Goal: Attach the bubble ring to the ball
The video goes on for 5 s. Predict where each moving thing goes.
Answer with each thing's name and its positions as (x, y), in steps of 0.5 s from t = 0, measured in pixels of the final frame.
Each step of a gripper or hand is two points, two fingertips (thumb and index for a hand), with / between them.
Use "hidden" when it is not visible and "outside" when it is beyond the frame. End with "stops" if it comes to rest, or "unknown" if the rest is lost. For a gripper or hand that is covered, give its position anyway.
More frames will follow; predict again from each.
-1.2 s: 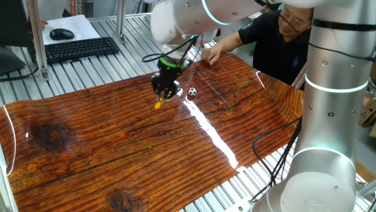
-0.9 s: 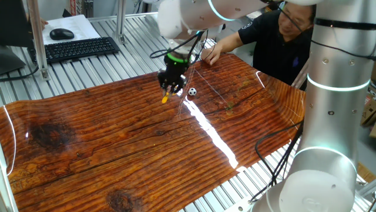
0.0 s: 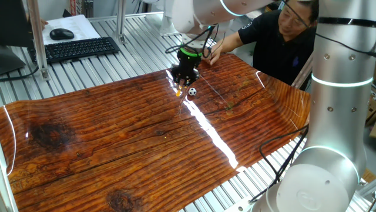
yellow-orange bubble ring: (179, 91) (186, 90) (188, 90) (188, 91) (188, 91) (189, 92) (191, 94) (192, 96) stops
middle hand: (208, 61)/(211, 65) (208, 61)/(211, 65) (208, 61)/(211, 65) (207, 62)/(210, 66) (205, 65)/(208, 71) (204, 72)/(208, 79) (205, 80)/(211, 88) (205, 80)/(209, 88) (207, 79)/(209, 87) (211, 76)/(214, 81) (214, 74)/(219, 77)
gripper: (180, 88)/(183, 89) (187, 87)/(189, 87) (187, 88)/(189, 89) (187, 88)/(189, 89) (187, 88)/(189, 89) (189, 90)/(191, 90) (189, 95)/(191, 95) (191, 95)/(193, 95) (192, 95)/(194, 96) (190, 95)/(194, 97) (180, 100)/(180, 100)

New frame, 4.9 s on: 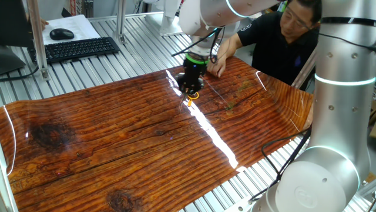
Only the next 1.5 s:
hand on the left: (43, 28)/(48, 24) (59, 31)/(65, 30) (78, 35)/(85, 39) (90, 37)/(98, 44)
middle hand: (214, 74)/(219, 77) (210, 75)/(215, 79) (205, 78)/(211, 83) (201, 79)/(209, 85)
gripper: (181, 100)/(182, 100) (174, 106)/(174, 106) (175, 111)/(175, 111) (176, 111)/(176, 111)

